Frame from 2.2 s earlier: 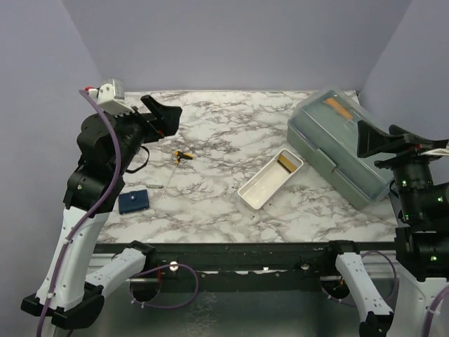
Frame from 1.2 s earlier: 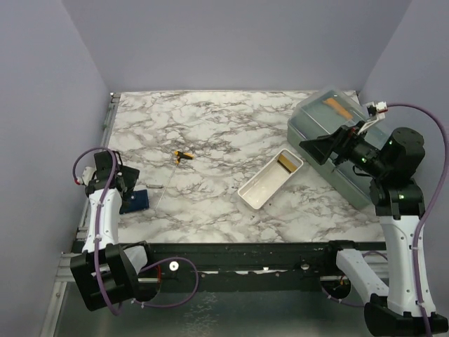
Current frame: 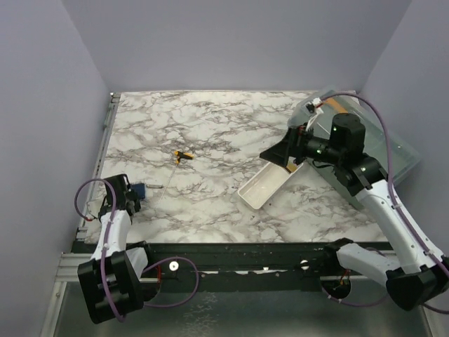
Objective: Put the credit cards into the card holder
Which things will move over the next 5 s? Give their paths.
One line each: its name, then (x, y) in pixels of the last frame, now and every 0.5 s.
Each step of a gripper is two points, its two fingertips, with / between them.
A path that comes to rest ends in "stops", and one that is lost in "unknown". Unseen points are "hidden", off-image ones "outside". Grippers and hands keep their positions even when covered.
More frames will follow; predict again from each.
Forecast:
blue card holder: (132, 192) (146, 170) (186, 166) (202, 193) stops
robot's left gripper: (136, 199)/(136, 198) (129, 162)/(129, 162) (197, 183)/(197, 183) (198, 199)/(198, 199) (192, 204)/(195, 200) (194, 187)/(194, 187) stops
robot's right gripper: (260, 154)/(273, 149) (231, 171)/(249, 165) (226, 178)/(242, 173) (204, 188)/(219, 183) (205, 190)/(211, 187) (202, 188)/(208, 186) (199, 193)/(206, 189) (201, 190)/(208, 186) (202, 191)/(208, 187) (204, 191)/(207, 189) (213, 189)/(213, 189)

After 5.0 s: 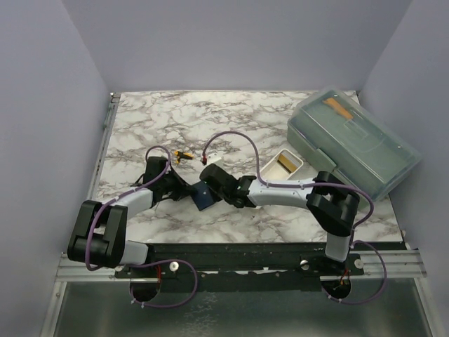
robot's left gripper: (194, 190)/(194, 190) (188, 191)/(193, 186) (184, 194)/(194, 184) (186, 203)/(195, 193) (187, 202)/(196, 193) (188, 199)/(198, 189) (190, 195)/(202, 185) (187, 194)/(193, 189) (182, 193)/(182, 193) (181, 197)/(181, 197) (180, 198)/(180, 198)
robot's right gripper: (213, 189)/(213, 189) (211, 187)/(211, 187) (204, 184)/(204, 184) (203, 193)/(215, 187) (214, 191)/(214, 191) (208, 185)/(208, 185) (206, 186)/(206, 186) (208, 188)/(208, 188) (216, 186)/(222, 184) (199, 186)/(216, 178) (197, 190)/(213, 185)

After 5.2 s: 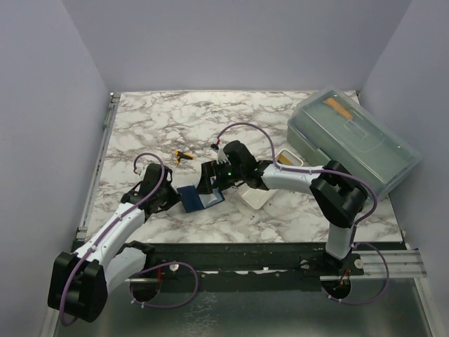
robot's left gripper: (180, 198)/(180, 198) (180, 199)/(180, 199) (179, 202)/(184, 197) (164, 199)/(176, 184) (192, 184)/(194, 182) (193, 202)/(194, 202) (193, 202)/(193, 201) (194, 199)/(195, 199) (200, 197)/(201, 196) (198, 203)/(198, 202) (197, 200)/(197, 200)
robot's right gripper: (196, 191)/(212, 187) (196, 194)/(209, 190) (189, 197)/(199, 195) (189, 206)/(196, 204) (190, 210)/(195, 208) (201, 201)/(211, 197) (206, 195)/(219, 189) (210, 182)/(218, 179) (212, 188)/(219, 186) (212, 192)/(220, 190) (258, 165)/(278, 164)

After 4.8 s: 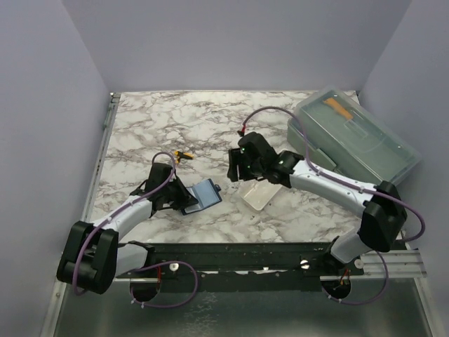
white rectangular tray: (271, 180) (271, 180) (272, 180) (272, 179) (273, 177) (273, 176) (276, 173) (278, 170) stops
robot's right gripper: (230, 173)/(244, 171) (278, 167)/(296, 161) (284, 164)/(299, 152) (285, 164)/(298, 153) (289, 160)/(297, 153) (291, 158)/(297, 153) (294, 155)/(294, 155) (294, 155)/(294, 155) (296, 147)/(296, 147) (294, 144)/(294, 144) (296, 149)/(296, 149)

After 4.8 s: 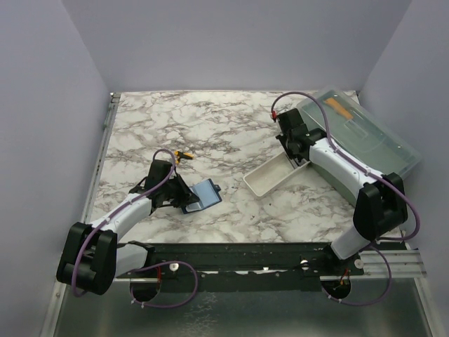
gold credit card: hidden hidden (218, 176) (209, 183) (206, 185) (205, 189) (204, 189) (204, 191) (204, 195) stops
robot's left gripper: (198, 199)/(199, 199) (198, 198)/(199, 198) (197, 198)/(198, 197) (195, 198)/(197, 194) (196, 192)/(199, 188) (197, 191)/(199, 188) (197, 190)/(197, 190) (196, 191)/(196, 190) (194, 192)/(194, 192) (192, 200)/(192, 200) (193, 201)/(194, 199)
robot's right gripper: (297, 150)/(297, 150) (281, 138)/(281, 138) (219, 174)/(219, 174) (209, 182)/(209, 182) (205, 185)/(205, 185) (205, 189)/(205, 189) (204, 188)/(204, 188) (202, 189)/(202, 189) (204, 191)/(209, 192) stops

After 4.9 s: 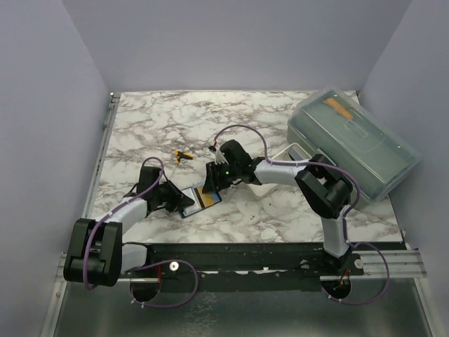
blue card holder: (199, 199) (199, 199) (199, 199) (199, 198) (201, 197) (203, 196) (206, 193) (208, 191) stops
gold credit card: (205, 197) (205, 197) (205, 197) (203, 197) (200, 200) (197, 201) (199, 197) (202, 197) (205, 198) (206, 196) (206, 192)
robot's left gripper: (192, 202)/(193, 201) (193, 197)/(196, 193) (196, 196)/(199, 193) (198, 193)/(198, 193) (194, 196)/(194, 196) (191, 199)/(191, 199) (194, 194)/(194, 194) (198, 196)/(198, 196) (200, 194)/(200, 194) (200, 193)/(200, 193) (201, 188)/(201, 188)
robot's right gripper: (203, 192)/(209, 190) (203, 192)/(207, 190) (203, 192)/(207, 191) (203, 192)/(207, 191) (203, 191)/(213, 187) (211, 189)/(220, 185) (217, 185)/(222, 182) (220, 182)/(224, 178) stops

